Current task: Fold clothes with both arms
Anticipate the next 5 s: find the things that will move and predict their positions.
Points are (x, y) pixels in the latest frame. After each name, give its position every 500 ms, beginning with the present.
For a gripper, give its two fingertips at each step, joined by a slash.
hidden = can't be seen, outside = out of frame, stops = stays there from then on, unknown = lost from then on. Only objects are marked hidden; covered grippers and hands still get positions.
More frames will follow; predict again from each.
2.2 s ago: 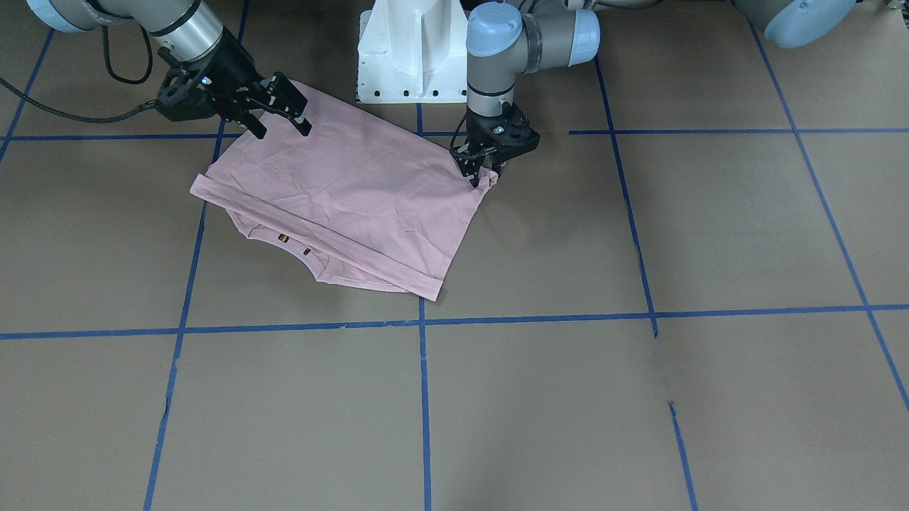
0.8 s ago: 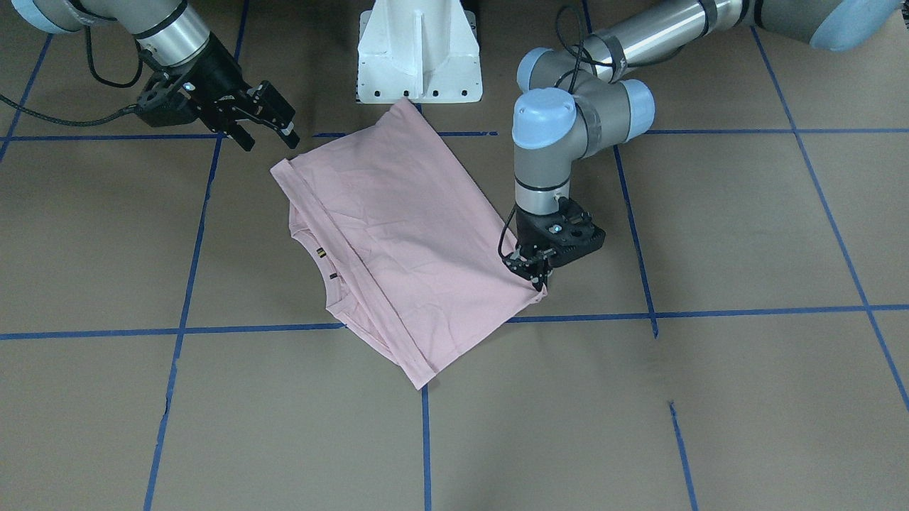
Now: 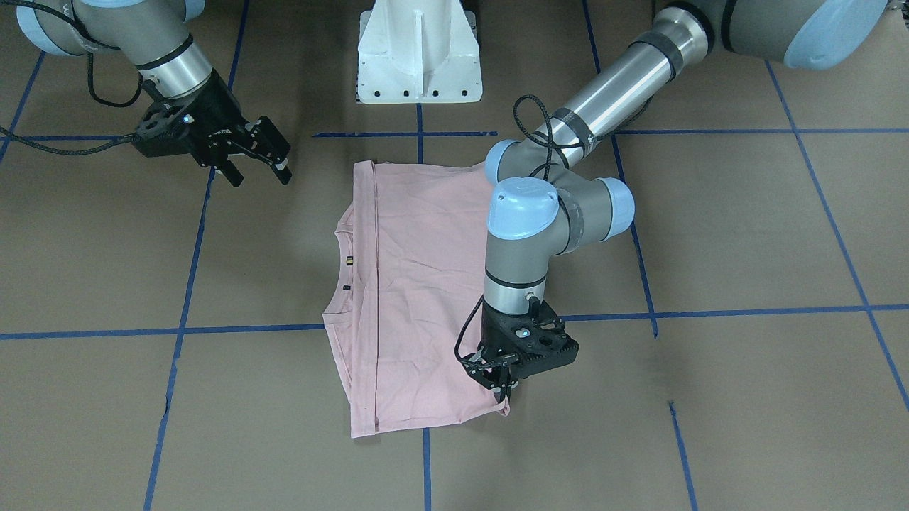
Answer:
robot's left gripper: (503, 398)/(502, 399) (532, 421)/(516, 425) (562, 356)/(511, 365) (565, 237)/(524, 251) (526, 156)/(495, 175) (517, 150)/(486, 171) (525, 159)/(495, 181) (527, 163)/(498, 185) (523, 166)/(499, 184) (515, 174)/(507, 180) (508, 169)/(508, 170)
robot's right gripper: (289, 183)/(243, 187) (286, 192)/(240, 194) (287, 194)/(241, 195) (297, 190)/(251, 190) (307, 187)/(260, 187) stops

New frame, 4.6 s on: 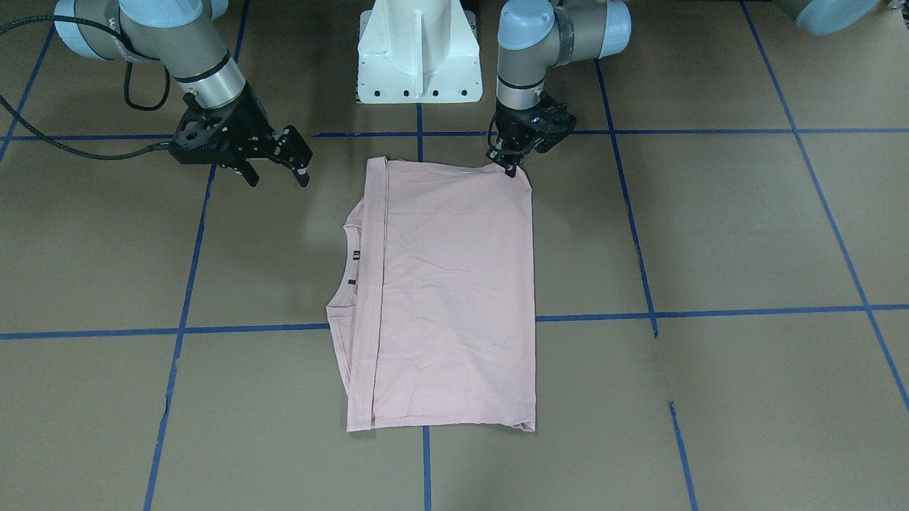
pink shirt: (439, 295) (439, 294) (440, 291) (440, 288) (440, 288) (440, 288) (440, 288) (440, 287) (441, 284) (442, 281) (440, 253)
robot's left gripper: (512, 176)/(510, 177) (508, 164)/(507, 165) (506, 156)/(505, 157) (506, 156)/(505, 156) (506, 156)/(505, 157) (505, 156)/(504, 156) (505, 156)/(504, 156) (506, 156)/(505, 157) (505, 156)/(504, 157) (501, 147)/(500, 147) (493, 119)/(492, 119)
robot's right gripper: (307, 187)/(260, 188) (309, 185)/(262, 186) (350, 161)/(308, 155) (397, 164)/(356, 152) (407, 178)/(367, 163) (404, 183)/(365, 167) (400, 181)/(361, 165) (389, 177)/(376, 172) (388, 173)/(386, 172) (379, 161)/(378, 161) (377, 132)/(376, 132)

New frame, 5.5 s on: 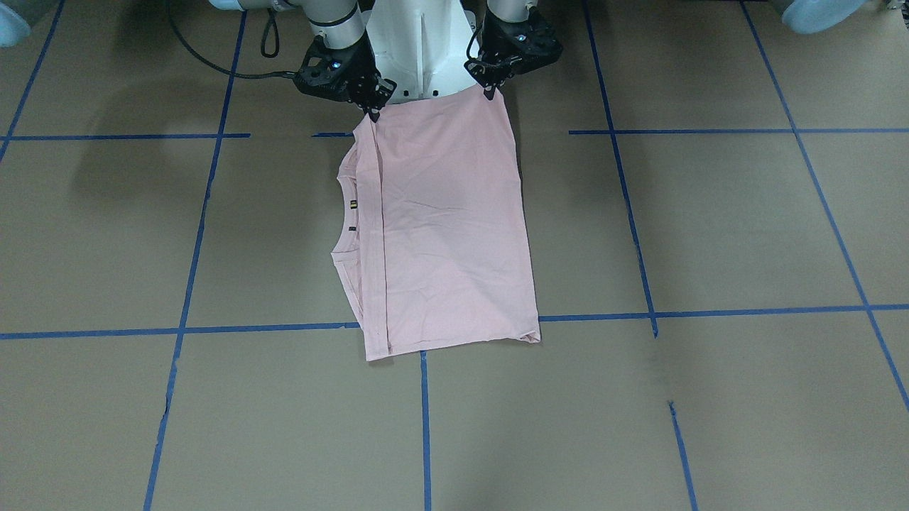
pink shirt: (439, 227) (439, 238) (439, 250) (439, 267) (437, 287) (433, 308) (430, 329) stops
robot's left gripper: (490, 100)/(489, 100) (492, 126)/(491, 126) (494, 163)/(493, 163) (501, 244)/(500, 244) (543, 344)/(533, 350) (580, 352)/(538, 375) (650, 326)/(601, 339) (785, 265)/(719, 270) outside/(871, 213) outside/(899, 220) outside/(905, 229)
robot's right gripper: (377, 123)/(375, 122) (371, 147)/(369, 147) (379, 183)/(377, 182) (388, 247)/(386, 246) (380, 369)/(372, 366) (364, 411)/(318, 396) (246, 419)/(181, 412) (23, 357)/outside outside outside outside

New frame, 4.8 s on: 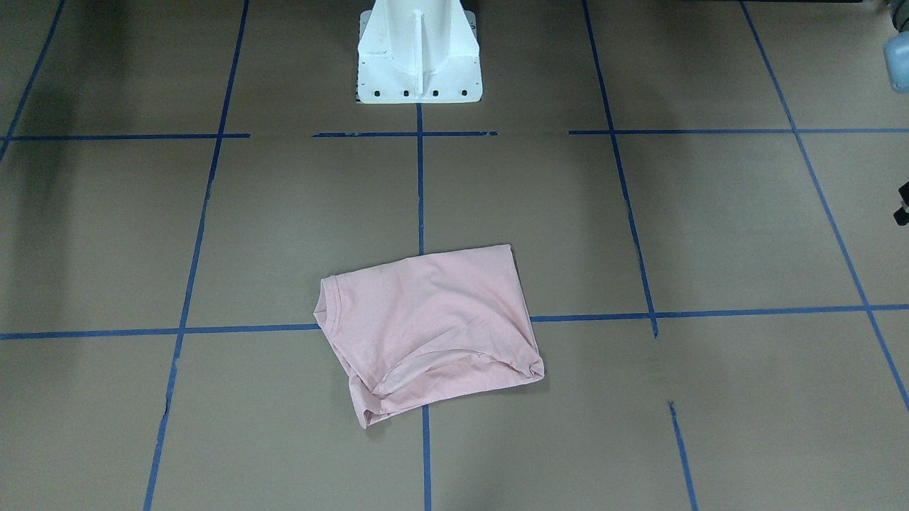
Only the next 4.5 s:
robot's left gripper: outside/(904, 234) outside/(906, 218) outside stops

